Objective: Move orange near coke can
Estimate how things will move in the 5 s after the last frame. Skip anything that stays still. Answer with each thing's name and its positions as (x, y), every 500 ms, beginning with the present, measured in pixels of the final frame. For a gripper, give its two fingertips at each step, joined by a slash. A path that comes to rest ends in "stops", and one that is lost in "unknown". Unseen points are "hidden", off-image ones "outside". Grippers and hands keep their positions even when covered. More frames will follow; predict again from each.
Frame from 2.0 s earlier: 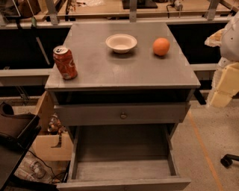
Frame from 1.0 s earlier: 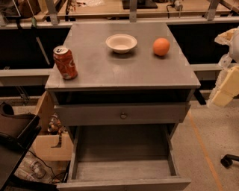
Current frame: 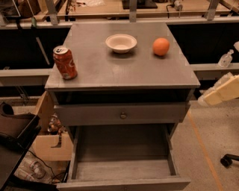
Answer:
robot gripper with yellow fingers: (200, 101)/(235, 45) (190, 89)/(231, 40) (187, 86)/(230, 39) (179, 79)/(217, 37) (175, 71)/(209, 34) (172, 63)/(203, 31) (170, 55)/(196, 28) (164, 54)/(187, 31) (158, 53)/(179, 35) (153, 52)/(171, 37) (153, 50)/(165, 38)

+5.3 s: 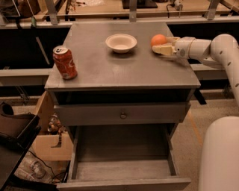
orange: (159, 43) (157, 42) (152, 38) (139, 32) (123, 29) (110, 35) (102, 44) (100, 46) (95, 54) (92, 62) (90, 63)
robot gripper with yellow fingers: (153, 49)/(161, 39) (151, 47)/(159, 38) (146, 44)/(155, 34) (134, 39)/(143, 27) (119, 38)/(127, 23) (107, 44)/(114, 29) (100, 53)/(106, 38) (98, 54)/(104, 39) (93, 62)/(99, 47) (90, 71)/(96, 55) (89, 73)/(94, 57)

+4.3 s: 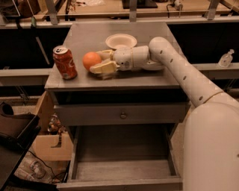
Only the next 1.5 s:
robot gripper with yellow fingers: (91, 70)/(96, 54) (90, 73)/(95, 56) (89, 73)/(94, 57) (89, 75)/(94, 58)

